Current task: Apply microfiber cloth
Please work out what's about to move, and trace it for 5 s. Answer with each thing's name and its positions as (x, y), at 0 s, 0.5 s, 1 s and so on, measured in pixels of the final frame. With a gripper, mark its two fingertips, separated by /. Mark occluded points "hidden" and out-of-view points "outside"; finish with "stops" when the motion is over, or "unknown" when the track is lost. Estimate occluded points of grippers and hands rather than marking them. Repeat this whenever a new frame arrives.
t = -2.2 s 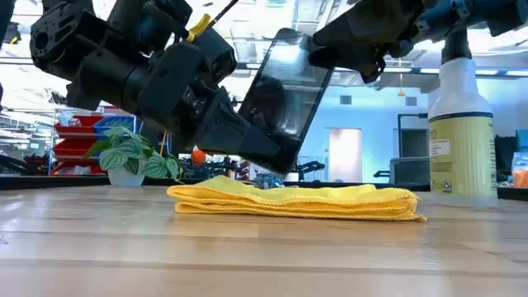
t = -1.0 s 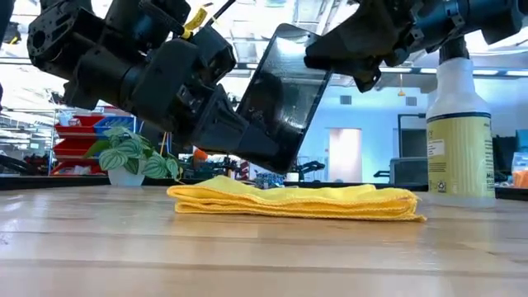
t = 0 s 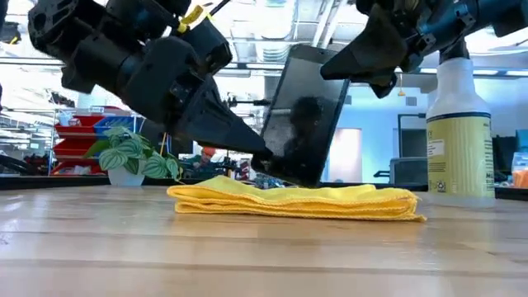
black smartphone: (303, 116) (300, 114) (297, 117) (294, 125) (291, 134) (289, 136) (289, 134) (289, 133) (280, 124) (269, 120) (285, 136)
yellow microfiber cloth: (295, 201) (295, 201) (295, 201) (293, 202) (291, 202) (293, 199) (297, 195) (300, 190) (288, 177) (276, 188) (262, 181)
left gripper: (271, 153)/(265, 153) (211, 181)/(212, 176) (174, 194)/(179, 186) (172, 182)/(177, 175) (170, 171)/(175, 164) (185, 163)/(188, 160) (212, 158)/(211, 160) (238, 152)/(233, 161) (259, 136)/(252, 144) (239, 157)/(233, 166) (221, 148)/(212, 157)
right gripper: (321, 73)/(325, 67) (316, 72)/(320, 65) (311, 74)/(316, 68) (306, 83)/(311, 76) (302, 91)/(306, 84) (300, 94)/(304, 87) (299, 94)/(302, 86) (299, 93)/(301, 85) (292, 85)/(297, 80) (287, 78)/(293, 73) (299, 92)/(302, 85)

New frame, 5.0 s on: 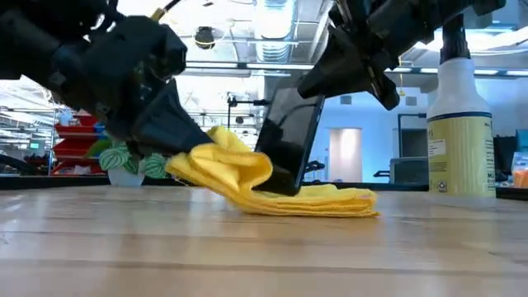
black smartphone: (285, 136) (287, 122) (287, 110) (280, 104) (272, 97) (262, 74) (272, 70) (273, 73) (268, 74) (270, 53) (273, 49)
yellow microfiber cloth: (262, 181) (274, 155) (282, 135) (271, 137) (260, 139) (245, 139) (256, 101) (245, 99) (253, 123) (248, 79) (254, 75)
left gripper: (221, 148)/(212, 157) (261, 96)/(252, 105) (292, 54)/(284, 64) (287, 56)/(278, 66) (282, 58)/(273, 68) (269, 58)/(260, 68) (279, 12)/(271, 22) (271, 11)/(263, 20) (279, 51)/(270, 61) (276, 0)/(268, 10) (276, 0)/(268, 7)
right gripper: (299, 92)/(302, 85) (300, 71)/(304, 65) (298, 54)/(303, 48) (289, 49)/(294, 43) (280, 45)/(285, 38) (276, 21)/(280, 14) (285, 15)/(290, 8) (286, 18)/(291, 11) (281, 23)/(286, 16) (283, 0)/(289, 0) (286, 0)/(292, 0)

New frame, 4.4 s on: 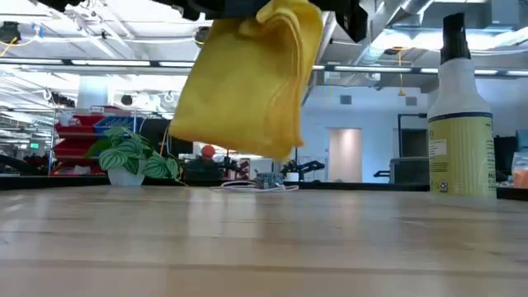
black smartphone: (269, 54) (272, 50) (276, 45) (279, 41) (280, 39) (282, 36) (280, 19) (291, 4) (311, 6) (314, 11) (316, 17)
yellow microfiber cloth: (247, 79) (252, 76) (258, 73) (264, 69) (263, 68) (262, 67) (256, 87) (255, 121) (255, 146) (237, 166) (219, 185)
left gripper: (276, 0)/(268, 11) (276, 0)/(268, 8) (276, 0)/(268, 5) (276, 0)/(268, 2) (275, 0)/(266, 1) (273, 0)/(265, 0) (273, 21)/(265, 25) (278, 51)/(270, 59) (262, 83)/(254, 89) (207, 125)/(200, 130) (152, 167)/(145, 172)
right gripper: (282, 0)/(288, 0) (286, 0)/(291, 0) (289, 0)/(295, 0) (293, 0)/(299, 0) (295, 0)/(300, 0) (296, 0)/(302, 0) outside outside outside outside outside

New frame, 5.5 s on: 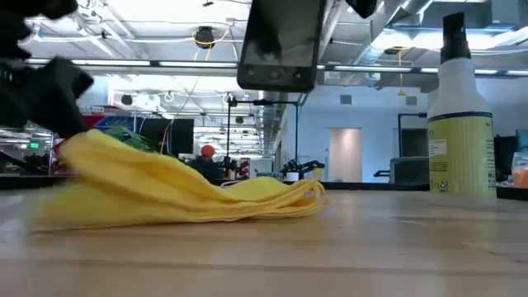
black smartphone: (285, 23) (243, 44) (219, 61) (212, 64) (168, 73) (132, 85) (127, 98) (130, 109) (146, 107) (178, 98) (196, 107)
yellow microfiber cloth: (169, 190) (171, 198) (172, 200) (172, 200) (172, 200) (170, 200) (204, 202) (286, 154) (294, 73) (239, 64) (252, 83)
left gripper: (89, 136)/(81, 144) (137, 78)/(127, 79) (208, 69)/(198, 36) (224, 62)/(213, 48) (184, 64)/(174, 60) (151, 72)/(141, 71) (146, 89)/(136, 88) (150, 104)/(140, 103) (173, 98)/(163, 101) (209, 87)/(200, 94) (229, 98)/(219, 105)
right gripper: (297, 0)/(304, 0) (254, 0)/(261, 0) (233, 6)/(239, 1) (228, 9)/(233, 3) (212, 63)/(211, 42) (177, 140)/(178, 119) (182, 192)/(184, 186) (254, 127)/(244, 118) (252, 33)/(244, 26) (225, 39)/(217, 28) (249, 61)/(239, 46)

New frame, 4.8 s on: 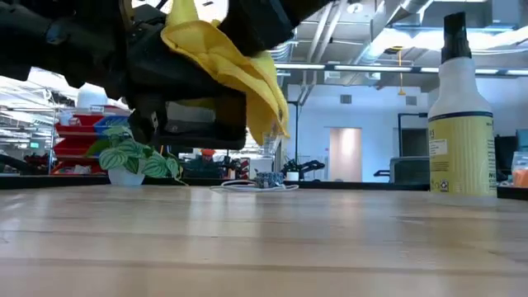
black smartphone: (195, 99) (197, 98) (202, 92) (208, 88) (213, 81) (219, 74) (225, 80) (232, 73) (239, 54) stops
yellow microfiber cloth: (233, 68) (244, 72) (254, 65) (299, 42) (310, 26) (291, 26) (318, 32) (324, 54) (307, 87) (351, 73) (289, 81)
left gripper: (228, 89)/(218, 97) (223, 87)/(214, 94) (229, 81)/(219, 88) (230, 81)/(220, 86) (231, 73)/(221, 79) (239, 63)/(229, 69) (240, 73)/(230, 76) (244, 68)/(234, 71) (251, 50)/(241, 54) stops
right gripper: (227, 54)/(217, 41) (245, 45)/(235, 31) (256, 37)/(247, 23) (277, 15)/(268, 10) (287, 9)/(275, 2) (290, 24)/(273, 6) (294, 12)/(284, 2) (292, 27)/(285, 19) (285, 63)/(277, 50) (317, 43)/(309, 31) (256, 64)/(250, 55)

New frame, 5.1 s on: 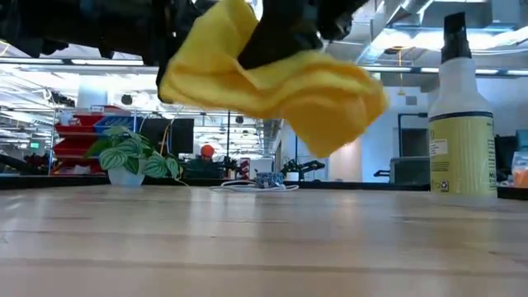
black smartphone: (235, 54) (233, 53) (231, 52) (221, 47) (203, 41) (196, 40) (177, 32) (165, 30) (158, 31) (192, 76) (218, 108)
yellow microfiber cloth: (276, 83) (263, 81) (299, 91) (368, 130) (381, 172) (393, 190) (396, 194) stops
left gripper: (249, 50)/(239, 54) (247, 48)/(237, 52) (245, 47)/(235, 49) (233, 44)/(223, 44) (214, 40)/(204, 39) (207, 35)/(197, 35) (194, 23)/(182, 35) (185, 18)/(173, 36) (178, 18)/(169, 37) (177, 37)/(173, 52) (182, 63)/(158, 35)
right gripper: (244, 68)/(238, 59) (232, 70)/(225, 61) (260, 78)/(253, 70) (310, 113)/(304, 107) (303, 119)/(300, 111) (296, 39)/(302, 27) (260, 9)/(266, 3) (223, 4)/(231, 7) (188, 4)/(200, 18) (234, 61)/(238, 71) (259, 104)/(268, 97)

